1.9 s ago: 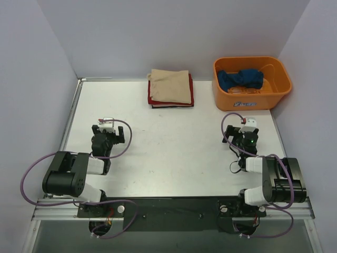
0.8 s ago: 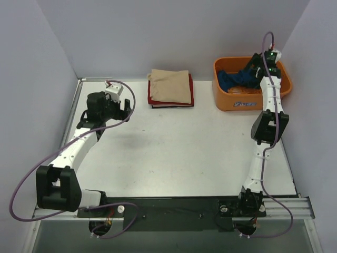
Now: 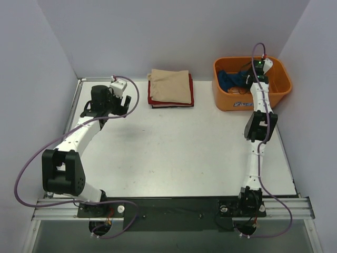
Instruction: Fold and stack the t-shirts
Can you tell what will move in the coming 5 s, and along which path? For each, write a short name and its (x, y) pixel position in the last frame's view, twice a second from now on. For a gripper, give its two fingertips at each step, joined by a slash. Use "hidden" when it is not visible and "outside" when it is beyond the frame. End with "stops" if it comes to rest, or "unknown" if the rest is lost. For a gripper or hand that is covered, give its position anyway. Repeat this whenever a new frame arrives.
blue t-shirt with cartoon print: (240, 79) (243, 73) (238, 50) (206, 103) (187, 148) (172, 174) (163, 168) (154, 164) stops
robot's left gripper: (114, 101)/(128, 108) (114, 103)/(129, 109) (110, 95)/(126, 101) (109, 94)/(127, 100) (119, 103)/(133, 110) (124, 120)/(136, 125) (108, 120)/(122, 122) (91, 104)/(106, 104) (101, 138)/(111, 140) (97, 169)/(108, 173) (105, 158)/(105, 158)
robot's right gripper: (246, 79)/(249, 81) (257, 56)/(258, 56) outside (210, 33)/(212, 32) (184, 109)/(194, 111) (198, 165)/(211, 165) (197, 184)/(198, 184) (108, 171)/(119, 159) (180, 112)/(193, 113) (183, 114)/(193, 116) (182, 113)/(183, 114)

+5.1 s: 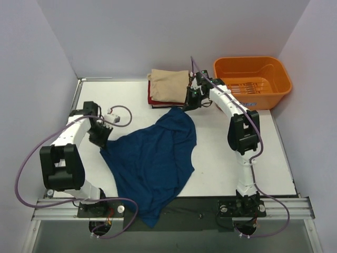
blue t-shirt with cartoon print: (153, 163) (143, 150) (140, 149) (141, 161) (145, 167) (158, 171) (159, 171) (159, 171) (158, 138) (174, 69) (164, 124)
robot's left gripper: (105, 148)/(105, 148) (91, 80)/(91, 80) (126, 95)/(126, 95) (106, 148)/(106, 148) (101, 158)/(101, 158) (112, 161)/(112, 161) (113, 159)/(113, 159) (111, 159)/(111, 159) (103, 122)/(103, 122) (80, 67)/(80, 67) (102, 164)/(102, 164)
robot's right gripper: (182, 110)/(183, 111) (209, 63)/(211, 63) (197, 119)/(209, 120) (169, 129)/(183, 127) (174, 132)/(175, 131) (206, 162)/(219, 163) (183, 145)/(194, 143) (185, 148)/(186, 148) (193, 90)/(194, 91) (232, 51)/(233, 51) (204, 172)/(205, 171)

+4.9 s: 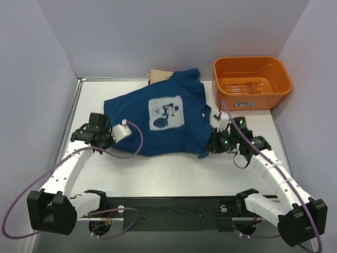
blue t-shirt with cartoon print: (164, 117) (166, 140) (172, 151) (163, 104) (171, 61) (143, 68) (144, 104) (149, 81) (158, 34) (163, 93) (165, 126)
robot's left gripper: (104, 145)/(104, 145) (96, 171)/(96, 171) (89, 160)/(89, 160) (91, 77)/(91, 77) (57, 8)/(57, 8) (51, 32)/(51, 32) (9, 28)/(9, 28) (56, 28)/(56, 28) outside (87, 88)/(87, 88) (101, 172)/(101, 172)
robot's right gripper: (204, 148)/(205, 148) (211, 177)/(213, 178) (223, 177)/(225, 178) (215, 62)/(216, 62) (244, 8)/(245, 9) (233, 42)/(234, 43) (253, 60)/(254, 59) (220, 17)/(221, 18) outside (211, 106)/(212, 106) (205, 177)/(206, 177)

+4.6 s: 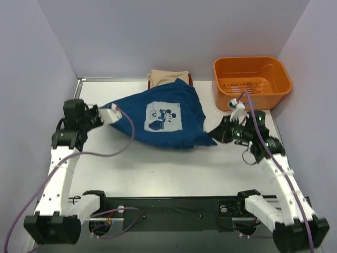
blue t-shirt with cartoon print: (164, 117) (165, 130) (165, 142) (165, 144) (165, 144) (165, 143) (165, 138) (163, 134) (163, 132) stops
robot's left gripper: (94, 114)/(94, 114) (99, 174)/(99, 174) (100, 170)/(100, 170) (104, 167)/(104, 167) (104, 167)/(104, 167) (102, 169)/(102, 169) (104, 154)/(104, 154) (101, 149)/(101, 149) (100, 147)/(100, 147) (96, 143)/(102, 148) (82, 125)/(88, 129)
robot's right gripper: (208, 133)/(209, 133) (206, 180)/(207, 180) (207, 166)/(208, 167) (208, 156)/(219, 160) (205, 183)/(216, 188) (208, 184)/(209, 184) (205, 145)/(206, 146) (192, 126)/(193, 126) (193, 119)/(195, 119) (190, 116)/(199, 116) (209, 131)/(223, 133)

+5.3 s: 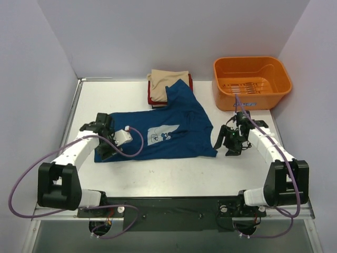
blue t-shirt with cartoon print: (163, 131) (163, 131) (163, 137) (161, 157) (161, 166) stops
robot's left gripper: (101, 147)/(106, 158) (104, 151)/(105, 154) (99, 157)/(99, 157) (92, 182)/(92, 182) (85, 165)/(85, 178) (174, 163)/(174, 165) (185, 172)/(186, 175) (183, 169)/(183, 169) (170, 152)/(170, 152) (185, 164)/(186, 172) (186, 170)/(186, 170)
robot's right gripper: (214, 149)/(225, 154) (211, 154)/(215, 157) (224, 159)/(225, 160) (224, 190)/(225, 191) (224, 174)/(236, 183) (206, 172)/(207, 173) (201, 179)/(203, 180) (205, 180)/(206, 181) (207, 181)/(208, 182) stops

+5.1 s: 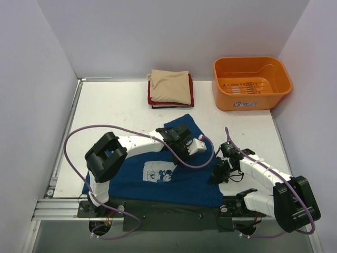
blue t-shirt with cartoon print: (161, 168) (161, 168) (161, 168) (161, 168) (161, 168) (161, 166) (161, 157) (160, 162) stops
robot's left gripper: (183, 165)/(183, 165) (173, 156)/(174, 157) (155, 134)/(161, 139) (92, 132)/(101, 133) (97, 141)/(105, 143) (107, 146)/(107, 146) (104, 134)/(104, 134) (102, 156)/(102, 157) (113, 150)/(114, 159) (117, 156)/(120, 163) (109, 156)/(112, 161)
robot's right gripper: (208, 182)/(209, 183) (208, 182)/(209, 183) (211, 155)/(221, 159) (194, 119)/(206, 119) (186, 120)/(192, 121) (186, 119)/(187, 119) (192, 105)/(193, 105) (201, 154)/(203, 154) (201, 159)/(202, 159) stops

